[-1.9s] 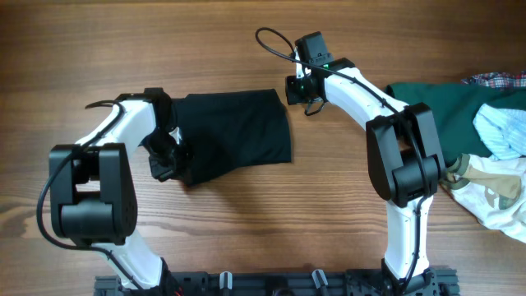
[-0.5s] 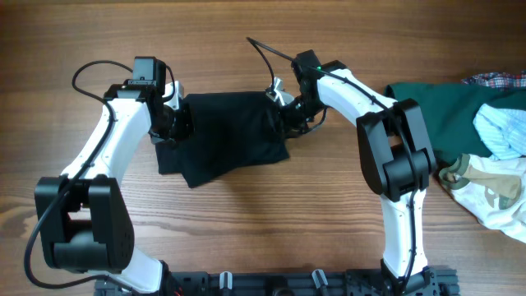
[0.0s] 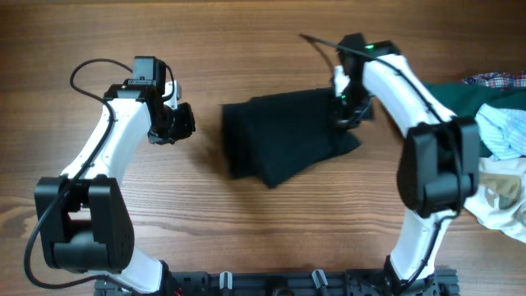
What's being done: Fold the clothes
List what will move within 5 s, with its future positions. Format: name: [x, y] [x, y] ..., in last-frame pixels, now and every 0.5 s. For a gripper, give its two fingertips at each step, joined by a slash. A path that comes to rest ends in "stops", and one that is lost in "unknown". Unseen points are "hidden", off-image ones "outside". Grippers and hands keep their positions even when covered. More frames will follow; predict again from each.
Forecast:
black garment: [289, 134] [266, 140] [281, 136] [296, 133] [284, 139] [270, 144] [284, 141] [291, 140] [284, 141] [277, 141] [275, 142]
robot's left gripper: [186, 133]/[189, 132] [186, 134]/[189, 134] [190, 137]/[191, 137] [251, 133]/[252, 133] [251, 140]/[251, 140] [209, 142]/[209, 142] [252, 144]/[252, 144] [258, 154]/[258, 154] [259, 153]/[260, 153] [238, 162]/[238, 161] [225, 123]/[225, 123]
robot's right gripper: [341, 128]/[342, 128] [280, 126]/[281, 126] [288, 128]/[288, 127] [343, 114]/[344, 114] [300, 119]/[300, 119] [280, 134]/[281, 134] [323, 124]/[324, 124] [310, 129]/[310, 129] [264, 148]/[288, 139] [293, 124]/[293, 124] [274, 178]/[274, 178]

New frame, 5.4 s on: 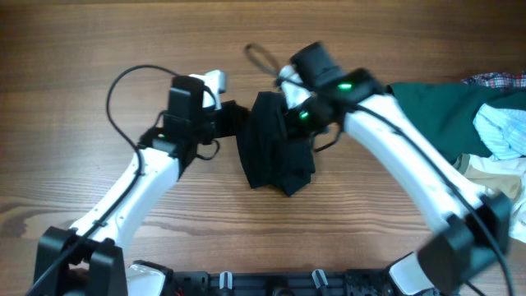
black garment: [275, 143] [277, 142] [277, 142] [276, 143] [276, 143] [278, 143] [277, 140] [232, 120] [92, 90] [85, 117] [85, 121]
robot's left gripper: [245, 111]/[246, 111] [245, 117]/[245, 117] [239, 118]/[239, 118] [192, 127]/[223, 111] [225, 164]/[252, 144] [254, 157]/[270, 143] [263, 151]/[270, 146] [222, 101]/[223, 101] [85, 82]/[86, 81] [81, 120]/[81, 117] [110, 151]/[107, 122]
robot's right gripper: [280, 133]/[280, 133] [300, 119]/[301, 119] [291, 149]/[292, 149] [277, 123]/[312, 113] [279, 115]/[317, 104] [281, 117]/[319, 106] stops

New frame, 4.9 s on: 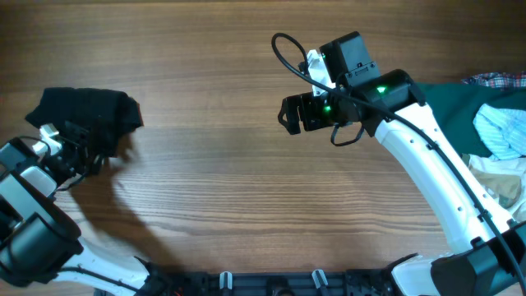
robot's left gripper: [105, 146]/[102, 118] [118, 143]/[141, 123] [160, 152]/[207, 156] [162, 151]/[208, 155] [165, 152]/[210, 156] [165, 152]/[210, 157] [165, 152]/[210, 157] [150, 156]/[196, 156] [126, 178]/[169, 170] [144, 183]/[183, 178] [144, 183]/[183, 178]
robot's right gripper: [282, 119]/[320, 110] [281, 103]/[318, 94] [319, 77]/[369, 70] [319, 83]/[369, 76] [395, 98]/[455, 93] [374, 161]/[419, 159] [369, 164]/[411, 163] stops

